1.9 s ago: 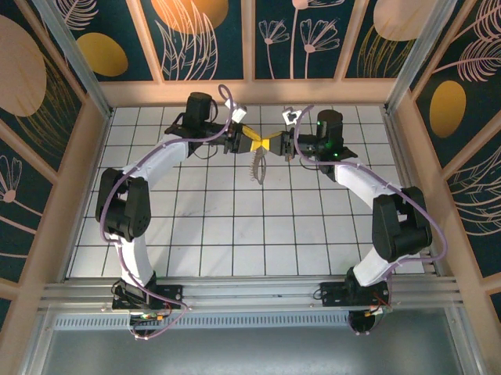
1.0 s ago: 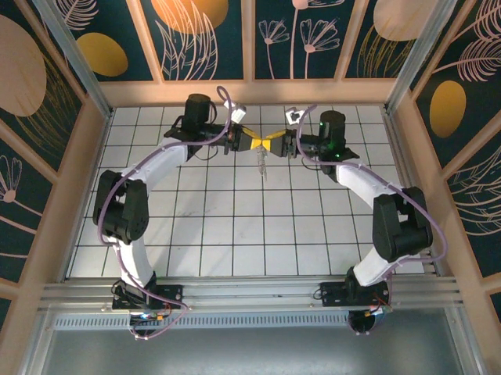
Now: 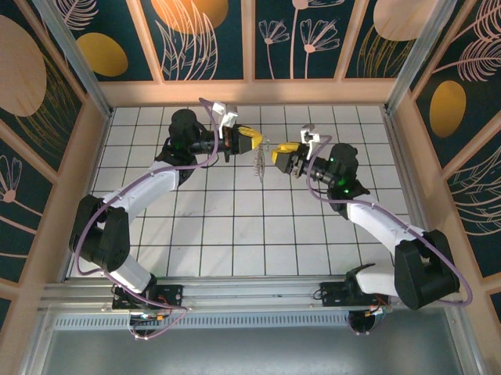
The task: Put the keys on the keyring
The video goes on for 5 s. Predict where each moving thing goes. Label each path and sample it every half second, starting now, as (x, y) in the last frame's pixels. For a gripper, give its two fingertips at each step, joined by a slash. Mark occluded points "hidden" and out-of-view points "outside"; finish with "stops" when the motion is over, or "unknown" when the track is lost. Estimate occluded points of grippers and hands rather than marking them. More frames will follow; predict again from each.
robot's right gripper: (272, 152)/(278, 147) (266, 149)/(273, 144) (265, 152)/(265, 152) (262, 160)/(262, 160) (259, 162)/(260, 160) (282, 161)/(287, 157) (288, 142)/(293, 139) (270, 145)/(272, 143) (267, 147)/(269, 145) (264, 151)/(266, 150) (286, 145)/(291, 141)

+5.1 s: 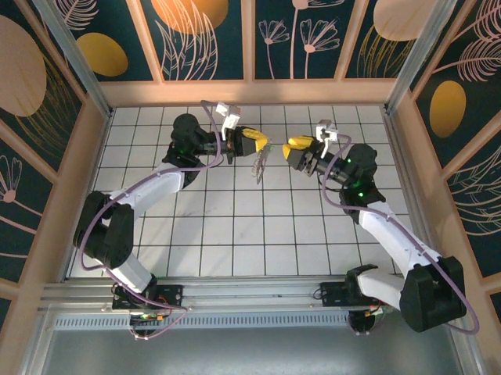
keyring with metal holder plate: (261, 162) (266, 160) (268, 163) (267, 163) (273, 161) (277, 158) (272, 151) (263, 151) (262, 153) stops
key with green tag: (267, 151) (267, 152) (268, 154) (268, 154) (273, 153) (278, 151) (275, 145) (269, 146) (266, 148) stops
robot's left gripper: (266, 140)/(266, 140) (267, 140)/(267, 140) (268, 141)/(268, 141) (268, 141)/(268, 141) (269, 135)/(269, 139) (266, 119)/(269, 125) (258, 125)/(260, 131) (256, 131)/(257, 136) (258, 131)/(259, 136) stops
robot's right gripper: (284, 146)/(290, 141) (273, 150)/(277, 143) (270, 146)/(273, 141) (270, 142)/(271, 141) (272, 142)/(272, 142) (278, 139)/(278, 139) (275, 133)/(275, 133) (270, 133)/(270, 133) (265, 137)/(265, 137) stops

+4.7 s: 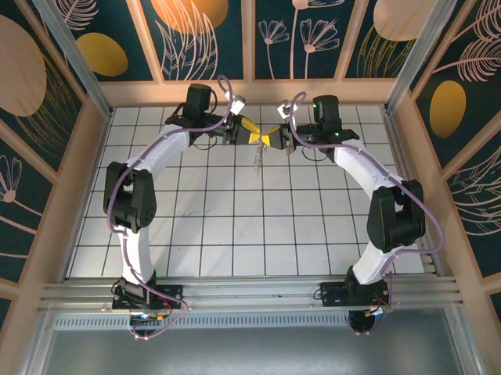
robot's left gripper: (258, 132)/(258, 136) (259, 134)/(259, 139) (261, 137)/(261, 138) (264, 139)/(264, 139) (266, 133)/(266, 133) (265, 132)/(265, 132) (265, 139)/(265, 139) (266, 140)/(266, 140) (266, 137)/(266, 137) stops
robot's right gripper: (263, 138)/(263, 138) (263, 138)/(263, 138) (263, 138)/(263, 138) (265, 140)/(268, 137) (286, 141)/(292, 136) (281, 147)/(289, 141) (270, 149)/(275, 142) (265, 154)/(268, 148) (267, 155)/(268, 154) (268, 154)/(268, 154) (262, 153)/(263, 153)

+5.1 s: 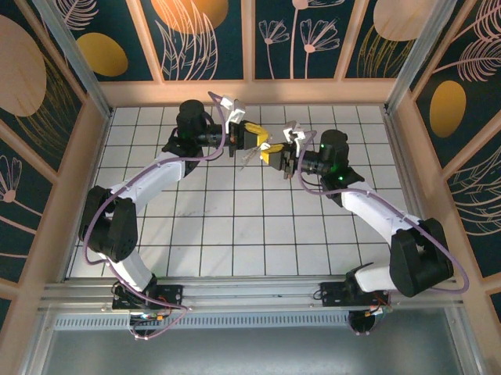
keyring with metal holder plate: (254, 152) (263, 145) (266, 148) (268, 152) (270, 155) (271, 155) (269, 157) (266, 156) (267, 155) (268, 157) (270, 159)
key with green tag: (265, 145) (265, 141) (269, 143) (272, 145) (275, 146) (276, 145) (276, 148) (274, 148) (273, 148) (273, 148) (276, 152)
robot's right gripper: (263, 153)/(263, 153) (261, 148)/(261, 148) (260, 147)/(260, 147) (264, 152)/(265, 150) (281, 151)/(285, 146) (281, 139)/(284, 135) (278, 136)/(280, 132) (275, 133)/(276, 130) (273, 133)/(274, 132) stops

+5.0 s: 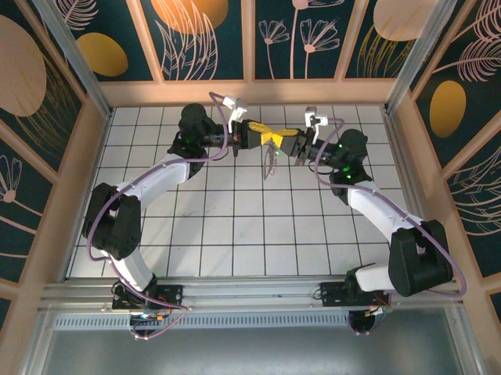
keyring with metal holder plate: (270, 159) (272, 152) (268, 148) (270, 155) (268, 157) (265, 158) (263, 157) (264, 157) (266, 156) stops
key with green tag: (276, 152) (277, 145) (276, 141) (275, 148) stops
robot's left gripper: (271, 134)/(271, 134) (268, 122)/(269, 130) (261, 119)/(263, 128) (262, 127)/(263, 135) (264, 130)/(264, 137) (266, 133)/(266, 140) (266, 135)/(266, 138) (266, 139)/(266, 142) (266, 141)/(266, 141) stops

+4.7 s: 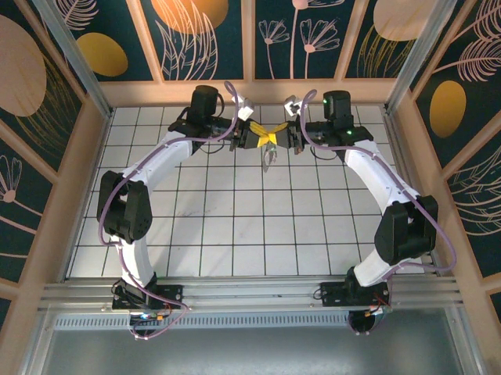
keyring with metal holder plate: (268, 155) (270, 154) (272, 154) (270, 156) (265, 159) (265, 157) (264, 155) (262, 155) (259, 154) (256, 151) (250, 149)
key with green tag: (272, 151) (275, 150) (277, 149) (276, 149) (272, 149) (272, 147) (272, 145) (271, 144) (269, 141) (267, 136) (262, 134)
robot's left gripper: (268, 137)/(268, 139) (268, 137)/(268, 139) (269, 137)/(269, 137) (269, 138)/(269, 138) (268, 139)/(268, 139) (268, 139)/(268, 139) (268, 138)/(268, 138) (268, 138)/(268, 138) (267, 135)/(267, 135) (263, 129)/(263, 129) (260, 125)/(260, 125)
robot's right gripper: (269, 136)/(269, 136) (269, 136)/(269, 136) (270, 135)/(272, 132) (285, 142)/(289, 135) (283, 153)/(288, 145) (274, 155)/(278, 146) (269, 153)/(269, 152) (269, 154)/(269, 154) (265, 149)/(265, 149) (266, 142)/(266, 142) (256, 139)/(256, 139)

